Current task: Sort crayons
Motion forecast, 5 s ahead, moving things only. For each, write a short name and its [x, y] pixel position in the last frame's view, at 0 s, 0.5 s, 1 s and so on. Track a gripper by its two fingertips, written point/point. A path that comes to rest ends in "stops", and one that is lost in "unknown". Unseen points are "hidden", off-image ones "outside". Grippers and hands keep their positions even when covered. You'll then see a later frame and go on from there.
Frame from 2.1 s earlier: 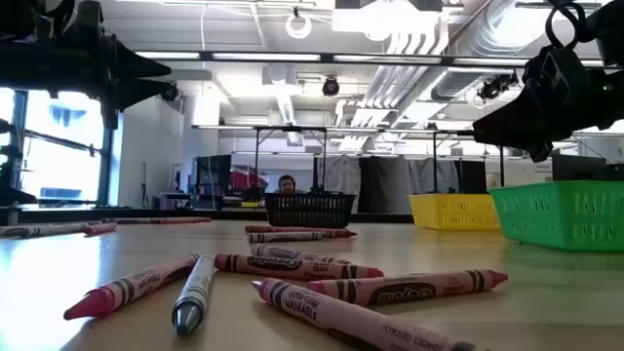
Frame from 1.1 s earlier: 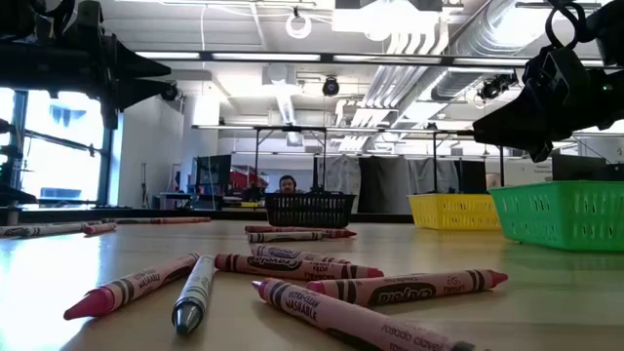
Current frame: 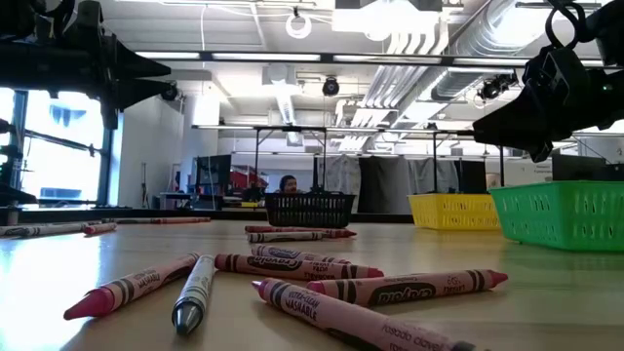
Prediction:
robot's left gripper: [172, 85]/[172, 73] [172, 85]/[172, 73] [172, 85]/[172, 73] [172, 85]/[172, 73] [172, 85]/[172, 73] [172, 85]/[172, 73] [172, 85]/[172, 73] [171, 87]/[172, 76] [168, 87]/[170, 75] [165, 42]/[162, 25] [228, 16]/outside
robot's right gripper: [474, 130]/[473, 140] [474, 130]/[473, 140] [474, 130]/[473, 140] [471, 130]/[473, 141] [468, 119]/[471, 130] [465, 104]/[467, 119] [468, 15]/[472, 28] outside [444, 14]/[450, 27] [436, 15]/[441, 30] [458, 38]/[464, 54]

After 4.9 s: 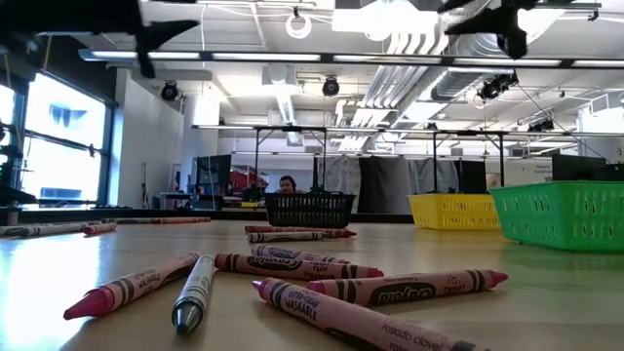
red crayon: [326, 233] [326, 233] [326, 233] [326, 233] [326, 233] [326, 233] [326, 233] [326, 233] [325, 233] [324, 233] [347, 226]
robot's left gripper: [204, 20]/[203, 2] [253, 73]/[260, 58] [164, 103]/[169, 92] [142, 100]/[141, 88] [99, 96]/[93, 82] [78, 83]/[69, 66] [48, 72]/[38, 55] [38, 69]/[28, 53] [42, 71]/[33, 56] [50, 74]/[41, 59] [56, 76]/[49, 63]
robot's right gripper: [441, 18]/[446, 35] [482, 55]/[488, 66] [428, 80]/[436, 91] [367, 157]/[381, 164] [337, 193]/[354, 201] [330, 163]/[343, 166] [335, 219]/[347, 218] [319, 225]/[332, 225] [323, 233]/[336, 232] [331, 243]/[337, 243] [346, 222]/[347, 222]

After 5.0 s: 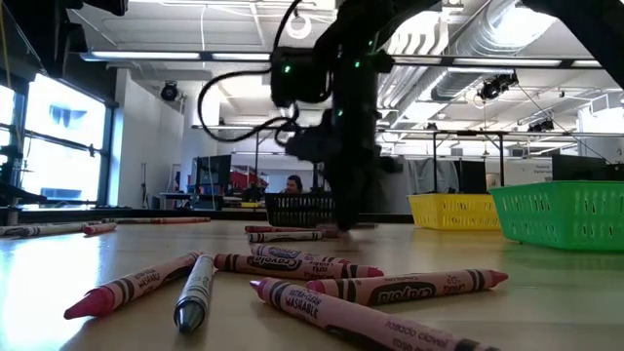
red crayon: [347, 226] [410, 132] [459, 171] hidden hidden hidden hidden hidden hidden hidden hidden
gray crayon: [125, 220] [125, 220] [125, 220] [125, 220] [125, 220] [125, 220] [125, 220] [123, 220] [117, 209] [218, 157] hidden
robot's left gripper: [56, 76]/[49, 63] [70, 79]/[65, 68] [81, 82]/[81, 72] [121, 82]/[127, 73] [126, 104]/[135, 100] [90, 171]/[99, 175] [111, 206]/[117, 211] [108, 225]/[114, 229] [90, 215]/[90, 215] [243, 128]/[243, 128] [302, 160]/[303, 160]
robot's right gripper: [346, 222]/[347, 222] [413, 132]/[414, 132] [459, 162]/[460, 162] [469, 203]/[471, 202] [455, 158]/[461, 158] [443, 60]/[450, 64] [439, 51]/[447, 57] [440, 52]/[447, 57] [440, 52]/[447, 57] [440, 53]/[448, 58] [447, 59]/[454, 63]

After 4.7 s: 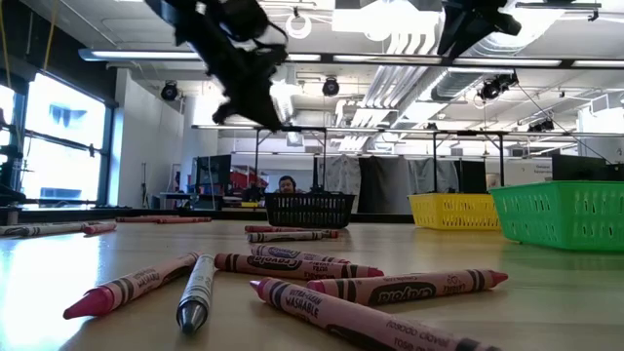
red crayon: [159, 218] [159, 218] [159, 218] [159, 218] [159, 218] [159, 218] [161, 206] [210, 134] [264, 63] hidden hidden
robot's left gripper: [280, 132]/[280, 132] [314, 153]/[317, 151] [256, 150]/[262, 150] [164, 179]/[169, 182] [158, 197]/[164, 199] [150, 221]/[154, 222] [153, 217]/[153, 217] [203, 149]/[203, 149] outside outside outside
robot's right gripper: [443, 56]/[451, 61] [450, 63]/[457, 66] [457, 70]/[462, 72] [459, 76]/[465, 77] [454, 74]/[460, 76] [451, 74]/[458, 76] [451, 73]/[458, 76] [438, 67]/[445, 70] outside outside outside

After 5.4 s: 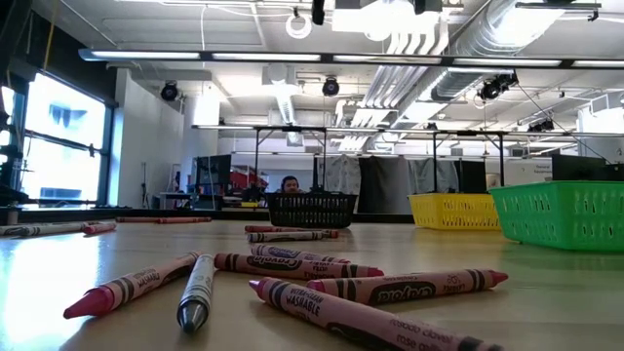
robot's left gripper: outside outside outside [365, 7]/outside [352, 37]/[358, 28] [325, 29]/[330, 22] [293, 44]/[298, 38] [210, 154]/[214, 154] [176, 204]/[182, 205] [181, 214]/[187, 215] [179, 225]/[184, 226]
robot's right gripper: outside outside outside outside [459, 92]/[459, 92] [455, 154]/[456, 155] [444, 161]/[455, 166] [407, 93]/[415, 100] [396, 66]/[404, 75] stops

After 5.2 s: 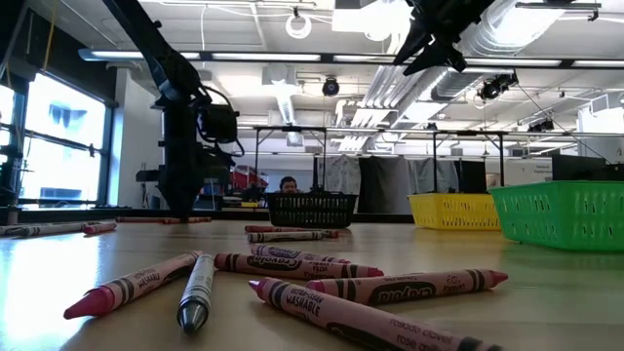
red-orange crayon: [182, 220] [249, 132] hidden hidden hidden [357, 4] [362, 5] [372, 7] [403, 60] [440, 125] [469, 177]
robot's left gripper: [180, 227]/[181, 227] [237, 160]/[238, 160] [314, 23]/[314, 23] [321, 12]/[321, 12] outside outside outside [357, 2]/outside [353, 17]/[357, 6] [360, 8]/outside [319, 54]/[325, 45]
robot's right gripper: [397, 66]/[404, 75] [395, 64]/[402, 73] [355, 3]/[359, 17] outside/[354, 5] outside/[352, 5] outside/[353, 10] [351, 2]/[352, 6] [364, 12]/[364, 13] [442, 90]/[443, 91] [467, 158]/[468, 158] [465, 178]/[467, 178]

